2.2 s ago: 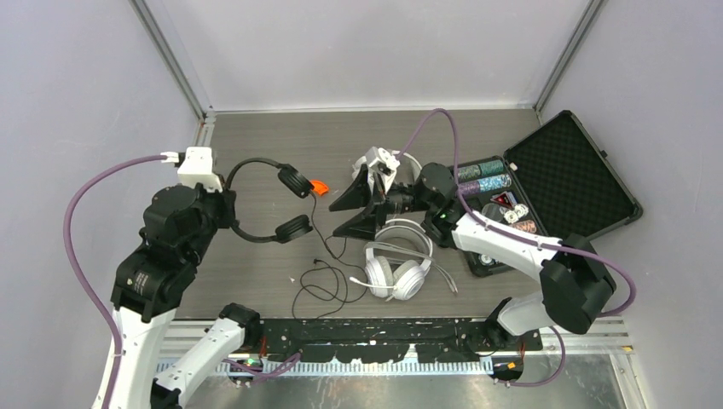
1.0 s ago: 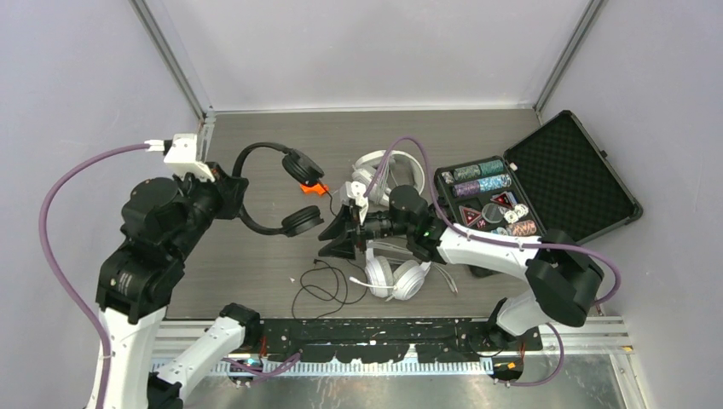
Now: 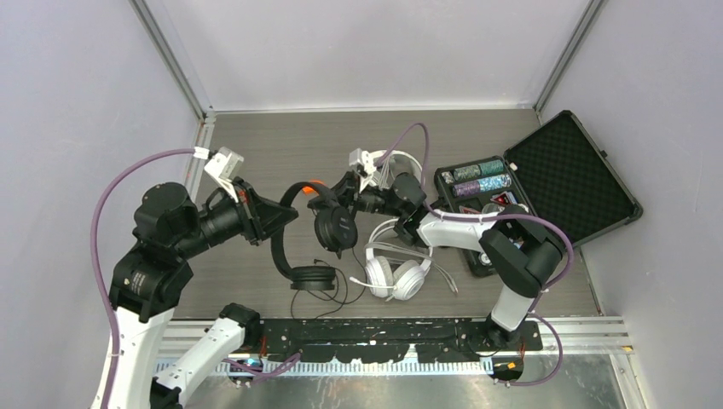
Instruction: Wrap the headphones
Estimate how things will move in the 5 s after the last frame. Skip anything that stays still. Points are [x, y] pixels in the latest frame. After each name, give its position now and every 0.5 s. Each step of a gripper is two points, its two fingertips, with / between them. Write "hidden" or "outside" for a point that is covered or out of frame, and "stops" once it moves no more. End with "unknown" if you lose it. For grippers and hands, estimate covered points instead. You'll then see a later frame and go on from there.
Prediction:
black wired headphones: [314, 236] [313, 257] [299, 250] [286, 236] [283, 219] [280, 202] [282, 194] [282, 180] [281, 167] [283, 162] [283, 157]
robot's left gripper: [297, 209]/[299, 210] [297, 229]/[299, 231] [273, 228]/[275, 229] [249, 220]/[252, 221] [244, 207]/[247, 207] [241, 199]/[245, 199] [247, 194]/[250, 193] [246, 184]/[249, 183] [241, 166]/[243, 165] [243, 165]/[246, 164] [249, 158]/[252, 157]
robot's right gripper: [309, 201]/[309, 201] [321, 182]/[321, 182] [327, 173]/[327, 173] [323, 191]/[323, 191] [298, 219]/[298, 219] [286, 217]/[287, 215] [289, 224]/[290, 220] [297, 230]/[300, 218] [309, 231]/[315, 214] [306, 227]/[315, 207] [292, 237]/[299, 222]

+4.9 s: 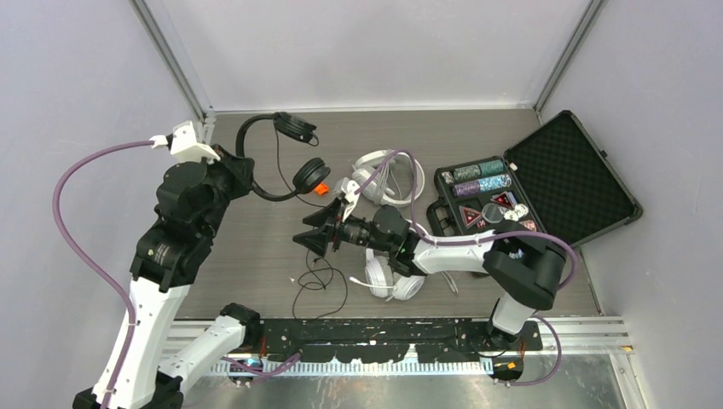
black wired headphones: [284, 158] [278, 148] [299, 188] [296, 216] [294, 227] [291, 225] [288, 222] [281, 210] [280, 205] [278, 200] [277, 192]
robot's left gripper: [248, 160]/[251, 159] [242, 147]/[245, 146] [265, 173]/[268, 173] [274, 194]/[277, 196] [277, 201]/[279, 203] [272, 185]/[274, 188] [269, 184]/[271, 186] [249, 181]/[251, 183] [244, 188]/[247, 189] [233, 190]/[236, 190] [230, 188]/[234, 188]
robot's right gripper: [294, 237]/[302, 220] [302, 229]/[302, 229] [322, 200]/[322, 200] [331, 202]/[331, 202] [337, 215]/[337, 215] [334, 223]/[334, 223] [317, 218]/[317, 218] [298, 210]/[298, 210] [286, 212]/[286, 212] [285, 215]/[285, 215] [279, 207]/[280, 206]

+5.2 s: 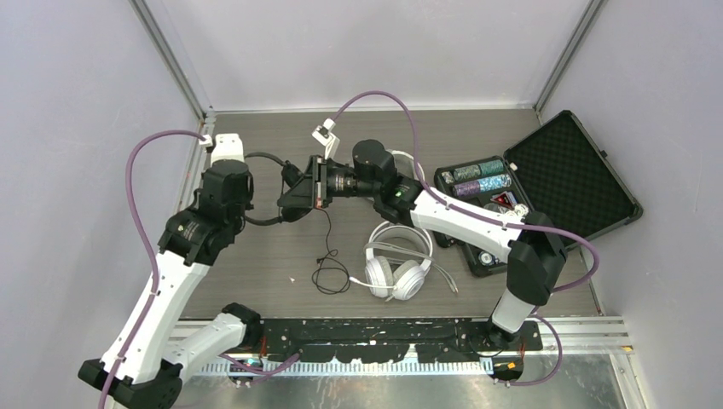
black wired headphones: [277, 190] [278, 183] [279, 181] [280, 178] [281, 176] [281, 174] [282, 170] stops
robot's left gripper: [230, 188]/[234, 188] [234, 186]/[237, 185] [238, 183]/[241, 183] [239, 182]/[242, 181] [241, 182]/[244, 181] [247, 183]/[250, 181] [246, 179]/[248, 178] [249, 178]/[251, 177] [255, 179]/[257, 177] [254, 168]/[257, 166] [247, 172]/[250, 171]
robot's right gripper: [278, 204]/[279, 204] [277, 205]/[278, 205] [272, 221]/[273, 220] [268, 219]/[268, 219] [268, 228]/[269, 227] [285, 237]/[287, 235] [293, 237]/[294, 235] [300, 243]/[302, 240] [300, 241]/[302, 238] [309, 239]/[309, 239] [320, 214]/[320, 214]

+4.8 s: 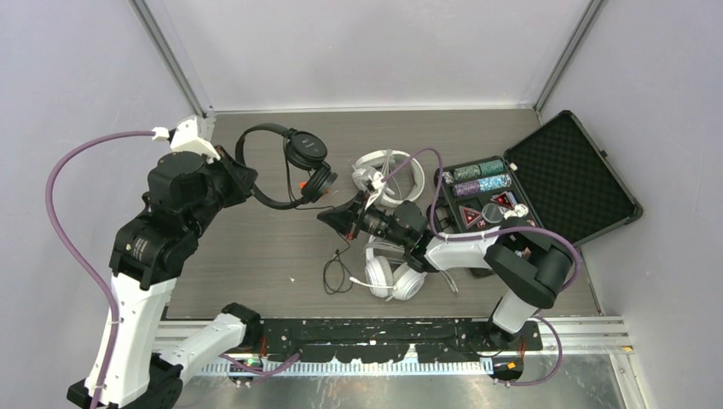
black wired headphones: [288, 166] [286, 179] [299, 229] [288, 237] [285, 230] [283, 222] [281, 214] [279, 204] [278, 194] [278, 187] [278, 181]
robot's left gripper: [252, 171]/[254, 170] [250, 171]/[253, 170] [276, 201]/[278, 203] [274, 197]/[276, 200] [273, 178]/[274, 181] [261, 181]/[263, 184] [249, 182]/[252, 184] [238, 185]/[241, 185] stops
robot's right gripper: [319, 215]/[319, 215] [324, 213]/[324, 213] [326, 212]/[326, 212] [330, 239]/[330, 239] [325, 236]/[325, 236] [313, 228]/[313, 228] [300, 216]/[301, 216] [281, 212]/[282, 212] [272, 222]/[273, 222] [278, 227]/[279, 226] [273, 233]/[273, 233]

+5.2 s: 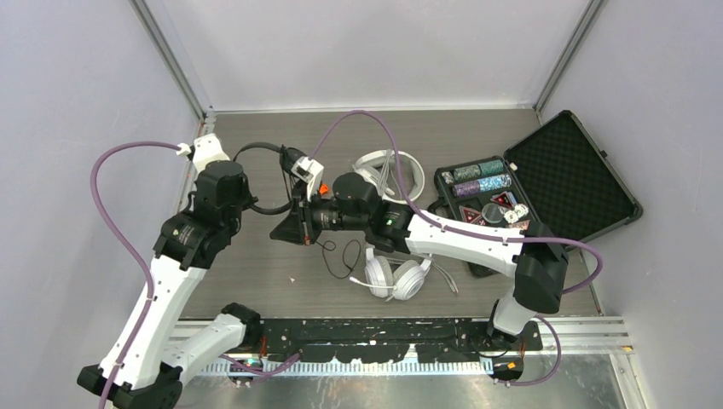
black wired headphones: [278, 179] [278, 174] [282, 169] [290, 170] [296, 170] [296, 163] [294, 158] [293, 153] [291, 148] [288, 155] [295, 183]
robot's left gripper: [239, 186]/[241, 185] [240, 182]/[243, 181] [248, 179]/[250, 178] [255, 179]/[258, 178] [262, 178]/[264, 177] [264, 173]/[267, 171] [265, 171]/[267, 170] [264, 170]/[266, 169] [258, 159]/[260, 157] [252, 142]/[255, 141] [256, 166]/[259, 166]
robot's right gripper: [272, 235]/[273, 234] [278, 237]/[278, 237] [275, 236]/[276, 236] [273, 233]/[273, 233] [295, 236]/[296, 235] [311, 246]/[312, 245] [312, 256]/[316, 245] [313, 264]/[317, 243] [314, 245]/[314, 245] [326, 225]/[326, 225] [337, 202]/[337, 202]

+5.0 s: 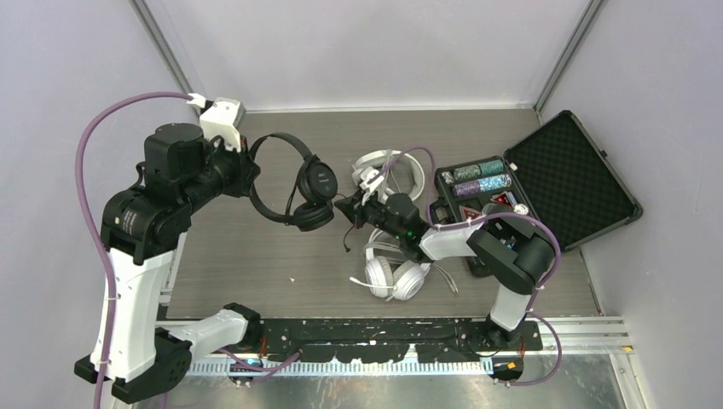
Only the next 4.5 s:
black wired headphones: [295, 184] [281, 178] [279, 212] [275, 221] [270, 220] [273, 215] [282, 200] [285, 191] [288, 183] [289, 173]
robot's left gripper: [256, 167]/[259, 167] [234, 160]/[238, 160] [250, 187]/[252, 189] [245, 191]/[247, 193] [238, 192]/[240, 194] [238, 192]/[241, 193] [245, 190]/[247, 190] [247, 188]/[250, 188] [248, 189]/[250, 189] [251, 182]/[254, 181]
robot's right gripper: [337, 201]/[337, 201] [342, 193]/[342, 193] [341, 190]/[341, 190] [336, 178]/[336, 178] [332, 186]/[332, 186] [299, 205]/[299, 205] [285, 211]/[285, 211] [284, 215]/[284, 214] [284, 229]/[284, 229] [292, 236]/[294, 234]

